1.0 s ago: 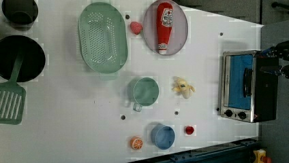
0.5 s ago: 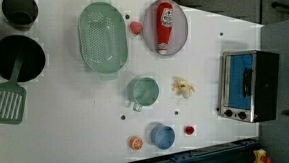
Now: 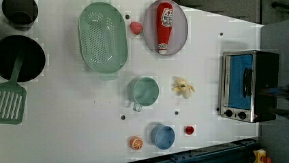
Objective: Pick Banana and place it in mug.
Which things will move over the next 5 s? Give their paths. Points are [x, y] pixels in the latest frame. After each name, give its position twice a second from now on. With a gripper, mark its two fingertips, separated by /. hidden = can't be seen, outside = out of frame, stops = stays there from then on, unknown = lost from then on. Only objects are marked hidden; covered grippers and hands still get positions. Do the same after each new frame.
peeled toy banana: [183, 88] [183, 88] [183, 88] [182, 90] [182, 81] [213, 81] [254, 81] [209, 95] [177, 99] [158, 97] [153, 91]
black robot gripper: [259, 91]/[269, 110] [208, 88]/[221, 99] [189, 86]/[202, 90] [175, 92]/[185, 93] [178, 86]/[185, 87] [208, 88]/[214, 89] [245, 89]/[251, 90] [202, 103]/[208, 105] [172, 107]/[179, 108] [154, 104]/[161, 105] [152, 92]/[165, 102]

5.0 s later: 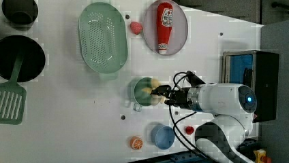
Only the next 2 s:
peeled toy banana: [154, 91] [146, 91] stops
black robot gripper: [151, 92]/[164, 102] [164, 90]/[179, 101] [199, 85]/[213, 100] [244, 79]/[255, 99] [275, 76]/[283, 99]

